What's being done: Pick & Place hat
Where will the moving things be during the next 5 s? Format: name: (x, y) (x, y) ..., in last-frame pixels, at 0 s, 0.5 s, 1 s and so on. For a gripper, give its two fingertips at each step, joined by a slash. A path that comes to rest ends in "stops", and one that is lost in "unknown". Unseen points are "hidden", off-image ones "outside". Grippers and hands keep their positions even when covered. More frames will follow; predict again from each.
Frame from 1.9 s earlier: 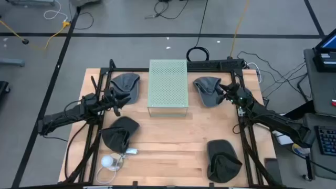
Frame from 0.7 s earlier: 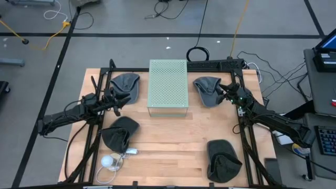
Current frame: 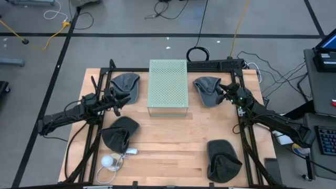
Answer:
robot's left gripper: (130, 95)/(131, 99) (130, 95)/(131, 99) (130, 95)/(131, 99) (130, 95)/(131, 99) (126, 96)/(128, 98) (129, 100)/(131, 101) (123, 102)/(127, 104) (116, 106)/(121, 107) (116, 111)/(120, 113) (119, 119)/(124, 121) (121, 127)/(126, 128)

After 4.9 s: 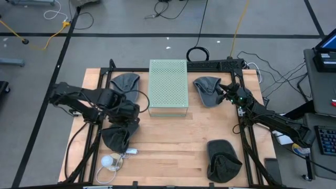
dark charcoal baseball cap: (120, 134) (120, 134) (120, 134) (120, 134) (120, 134) (120, 134) (120, 135) (119, 136) (118, 133) (116, 128) (121, 122)
robot's left gripper: (120, 125)/(125, 127) (125, 130)/(131, 131) (128, 131)/(133, 133) (129, 132)/(133, 134) (128, 133)/(133, 136) (129, 131)/(133, 134) (130, 133)/(131, 133) (129, 133)/(129, 133) (128, 126)/(128, 126) (122, 123)/(122, 123) (121, 118)/(121, 118)

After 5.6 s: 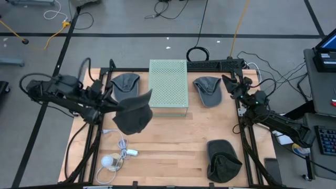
dark charcoal baseball cap: (133, 113) (138, 109) (149, 103) (162, 94) (168, 89) (173, 86) (176, 87) (180, 87) (186, 85) (190, 78) (191, 67)
robot's left gripper: (124, 109)/(124, 109) (124, 105)/(124, 105) (134, 97)/(134, 97) (147, 86)/(147, 86) (150, 77)/(150, 77) (157, 75)/(157, 75) (160, 77)/(160, 77) (164, 77)/(164, 77) (165, 76)/(164, 76) (161, 70)/(157, 74) (156, 65)/(154, 71)
robot's right gripper: (221, 79)/(220, 77) (223, 78)/(221, 76) (225, 73)/(222, 68) (223, 64)/(218, 59) (214, 63)/(209, 56) (203, 77)/(196, 69) (201, 78)/(195, 71) (201, 80)/(196, 74) (199, 79)/(198, 78) (206, 69)/(206, 69) (207, 52)/(207, 52)

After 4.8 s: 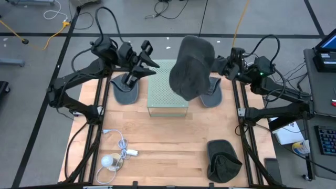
dark charcoal baseball cap: (192, 68) (190, 65) (189, 61) (188, 57) (187, 57) (186, 57) (186, 59) (185, 59) (178, 61) (162, 62) (155, 62)
robot's left gripper: (158, 67)/(155, 73) (150, 61)/(149, 72) (149, 64)/(151, 77) (157, 65)/(160, 77) (170, 65)/(173, 74) (165, 55)/(169, 63) (168, 59)/(171, 64) (168, 61)/(169, 61) (160, 53)/(160, 53) (157, 50)/(157, 50) (155, 48)/(155, 48)
robot's right gripper: (205, 57)/(205, 57) (203, 50)/(203, 50) (202, 46)/(202, 46) (202, 45)/(202, 45) (201, 45)/(201, 45) (198, 49)/(198, 49) (198, 50)/(198, 50) (197, 51)/(197, 51) (196, 56)/(197, 56) (191, 77)/(191, 75) (198, 93)/(195, 91)

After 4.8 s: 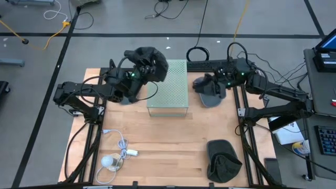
dark charcoal baseball cap: (152, 63) (159, 63) (157, 68) (154, 73) (159, 61) (163, 56) (165, 59) (167, 64) (169, 67) stops
robot's left gripper: (154, 48)/(154, 48) (153, 46)/(153, 46) (153, 52)/(153, 53) (151, 55)/(151, 55) (158, 49)/(158, 49) (162, 47)/(162, 47) (163, 54)/(163, 54) (167, 61)/(167, 61) (169, 69)/(169, 69) (167, 71)/(170, 72) (167, 73)/(172, 74)
robot's right gripper: (196, 91)/(193, 88) (200, 93)/(197, 91) (204, 92)/(200, 90) (204, 92)/(200, 89) (202, 81)/(199, 79) (205, 76)/(202, 72) (206, 80)/(202, 76) stops

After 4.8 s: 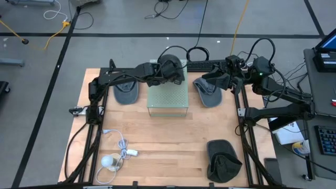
robot's left gripper: (167, 72)/(171, 73) (166, 75)/(172, 77) (165, 75)/(171, 77) (165, 76)/(171, 79) (161, 77)/(166, 82) (151, 80)/(153, 86) (136, 82)/(136, 89) (129, 85)/(127, 93) (134, 92)/(133, 99) (139, 100)/(138, 106) (139, 99)/(138, 105)
robot's right gripper: (206, 80)/(202, 77) (207, 80)/(202, 77) (206, 80)/(202, 77) (207, 80)/(202, 77) (206, 80)/(202, 77) (201, 84)/(197, 81) (194, 92)/(191, 89) (193, 102)/(188, 98) (192, 106)/(186, 102) (195, 116)/(187, 110) (204, 131)/(197, 125)

